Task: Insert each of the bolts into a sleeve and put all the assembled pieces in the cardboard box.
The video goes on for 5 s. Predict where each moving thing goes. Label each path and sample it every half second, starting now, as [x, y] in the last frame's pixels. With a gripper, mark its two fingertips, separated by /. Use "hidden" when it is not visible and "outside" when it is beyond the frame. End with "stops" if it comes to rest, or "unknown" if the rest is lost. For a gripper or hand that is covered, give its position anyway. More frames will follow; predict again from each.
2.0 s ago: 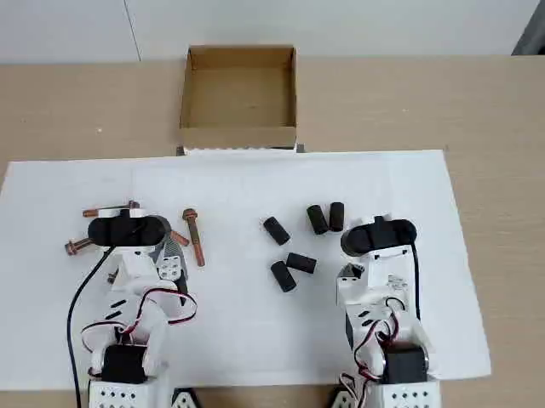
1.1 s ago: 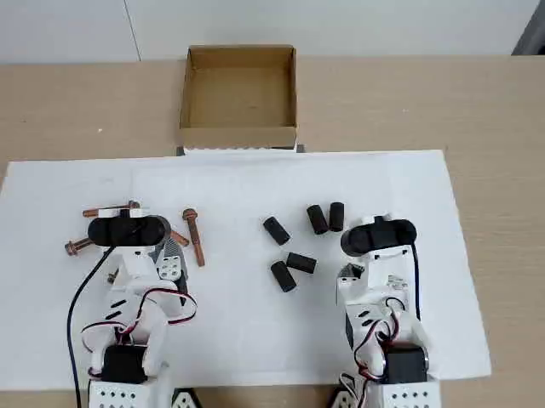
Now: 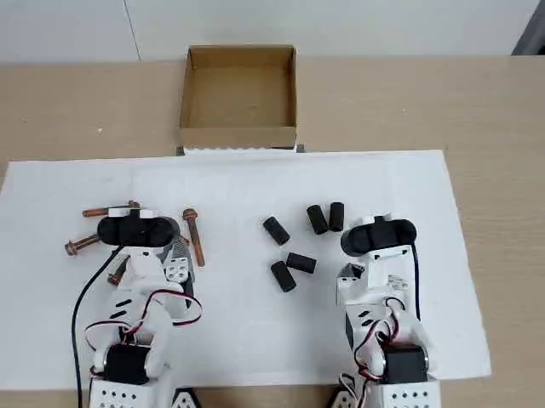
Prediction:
left gripper: [163, 218]/[172, 219] [163, 218]/[172, 219] [147, 218]/[156, 219] [132, 211]/[141, 211] [131, 200]/[145, 200] [127, 203]/[150, 203] [125, 208]/[149, 209] [123, 213]/[148, 216] [125, 216]/[150, 220] [131, 215]/[157, 219] [133, 212]/[158, 217]
right gripper: [346, 235]/[354, 234] [346, 235]/[354, 234] [346, 235]/[354, 234] [346, 235]/[354, 234] [348, 235]/[356, 234] [354, 233]/[363, 231] [347, 223]/[363, 221] [341, 214]/[362, 212] [331, 209]/[356, 206] [316, 210]/[342, 208] [319, 212]/[345, 212]

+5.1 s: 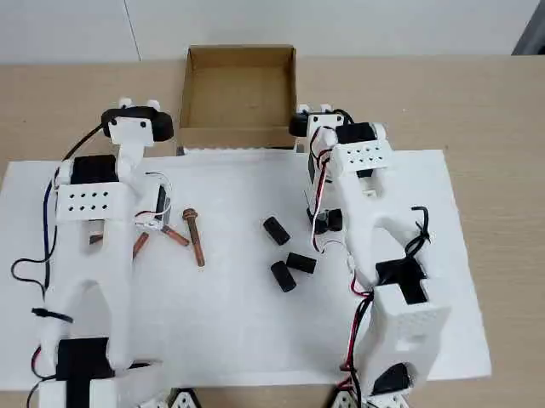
black cylindrical sleeve: [336, 217] [337, 217] [341, 211] [346, 203] [349, 204] [348, 206] [349, 211] [350, 218] stops
copper-colored bolt: [195, 236] [195, 236] [195, 236] [195, 236] [195, 236] [195, 236] [195, 236] [195, 236] [195, 236] [190, 235] [184, 234]
left gripper: [133, 212]/[158, 216] [135, 218]/[160, 223] [135, 219]/[160, 224] [134, 218]/[159, 224] [137, 215]/[163, 219] [150, 218]/[176, 220] [167, 223]/[191, 224] [178, 219]/[202, 221] [179, 224]/[203, 226] [180, 224]/[198, 227] [178, 224]/[193, 227]
right gripper: [320, 212]/[346, 212] [324, 218]/[347, 218] [330, 211]/[351, 211] [335, 201]/[355, 202] [339, 200]/[359, 202] [339, 203]/[359, 204] [339, 208]/[359, 210] [340, 215]/[360, 217] stops

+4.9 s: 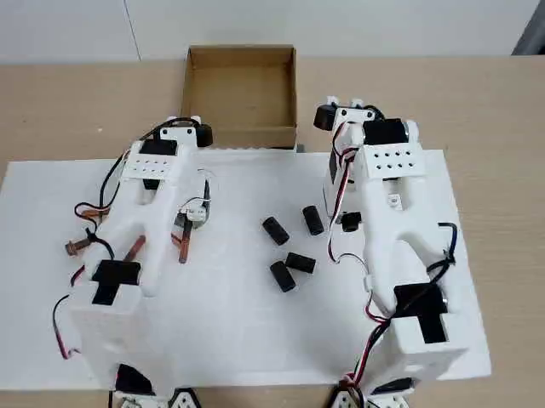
black cylindrical sleeve: [350, 218] [350, 218] hidden hidden [385, 223] [342, 218] [306, 222] [270, 226] [234, 230] stops
copper-colored bolt: [186, 234] [176, 233] [177, 177] [169, 150] [175, 165] [170, 179] [179, 186] [188, 193] [197, 200] [205, 204] [211, 206]
left gripper: [181, 224]/[195, 227] [170, 224]/[185, 227] [171, 165]/[186, 167] [163, 134]/[178, 138] [166, 158]/[185, 161] [161, 170]/[178, 171] [165, 173]/[182, 173] [169, 177]/[186, 174] [174, 180]/[191, 176] [182, 184]/[199, 179] [188, 186]/[205, 181]
right gripper: [340, 215]/[360, 217] [340, 215]/[360, 217] [355, 183]/[375, 183] [381, 204]/[401, 204] [374, 226]/[395, 224] [331, 224]/[351, 218] [297, 229]/[315, 218] [262, 233]/[279, 218] [227, 238]/[243, 218] stops

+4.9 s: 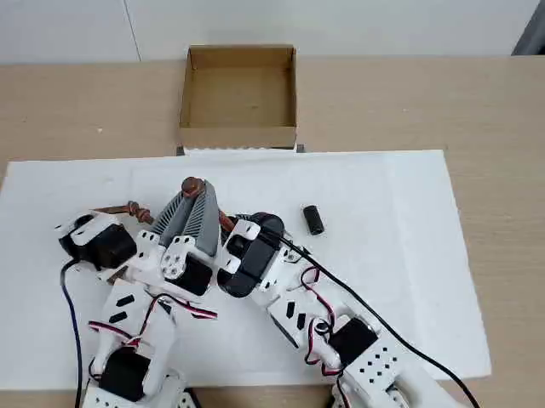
black cylindrical sleeve: [234, 230] [232, 229] [229, 227] [231, 228] [231, 228] [229, 228] hidden [319, 178] [307, 129] [282, 82] [273, 91]
copper-colored bolt: [211, 207] [210, 205] [209, 204] [223, 219] [229, 225] [228, 227] [258, 217] [307, 182] [307, 126] [282, 79] [273, 88]
left gripper: [188, 186]/[205, 181] [187, 184]/[205, 179] [187, 185]/[204, 180] [209, 205]/[227, 200] [214, 212]/[236, 211] [205, 198]/[239, 202] [175, 185]/[190, 187] [155, 203]/[163, 203] [159, 216]/[167, 216] stops
right gripper: [227, 237]/[240, 217] [224, 235]/[237, 215] [221, 234]/[234, 214] [223, 234]/[237, 214] [224, 234]/[239, 214] [221, 235]/[237, 215] [250, 226]/[266, 212] [296, 188]/[316, 180] [297, 136]/[317, 131] [274, 91]/[292, 87] [266, 99]/[283, 95]

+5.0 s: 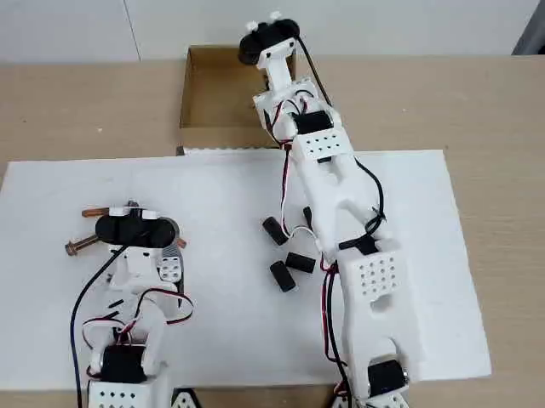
black cylindrical sleeve: [273, 91] hidden hidden [278, 109] [278, 109] [278, 109] [278, 109] [278, 109] hidden [278, 109] [278, 109]
black cylindrical sleeve: [313, 220] [313, 220] [313, 220] [313, 220] [313, 220] [313, 220] [313, 220] [317, 220] hidden [352, 214] [368, 243]
copper-colored bolt: [273, 88] hidden [277, 104] stops
left gripper: [162, 218]/[170, 219] [162, 218]/[170, 219] [162, 218]/[170, 219] [162, 218]/[170, 219] [161, 218]/[170, 219] [162, 218]/[170, 219] [162, 218]/[170, 219] [162, 218]/[170, 219] [162, 218]/[170, 219] [157, 216]/[165, 217] [139, 219]/[148, 219]
right gripper: [266, 99]/[283, 95] [264, 101]/[286, 95] [275, 110]/[299, 104] [281, 133]/[308, 127] [289, 196]/[316, 190] [295, 218]/[321, 213] [297, 228]/[322, 222] [307, 224]/[325, 220] [294, 209]/[313, 203] [334, 219]/[354, 217] [357, 247]/[378, 246]

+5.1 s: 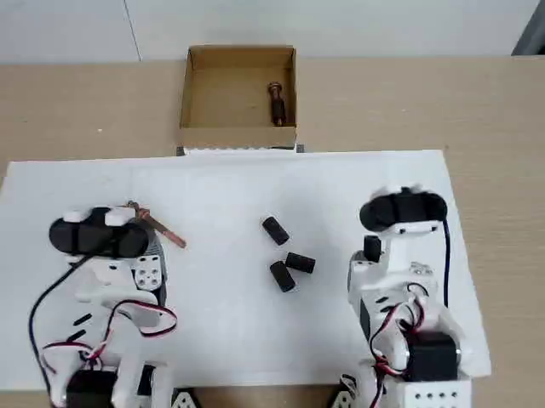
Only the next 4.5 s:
copper-colored bolt: [162, 229] [162, 229] [162, 229] [162, 229] [162, 229] [162, 229] [161, 227] [154, 209] [180, 157] [183, 160]
left gripper: [135, 219]/[144, 219] [133, 200]/[146, 200] [130, 216]/[151, 201] [135, 227]/[157, 211] [139, 237]/[163, 220] [143, 237]/[167, 219] [150, 228]/[161, 218] [143, 209]/[155, 200] [168, 150]/[183, 143] [173, 157]/[191, 156]

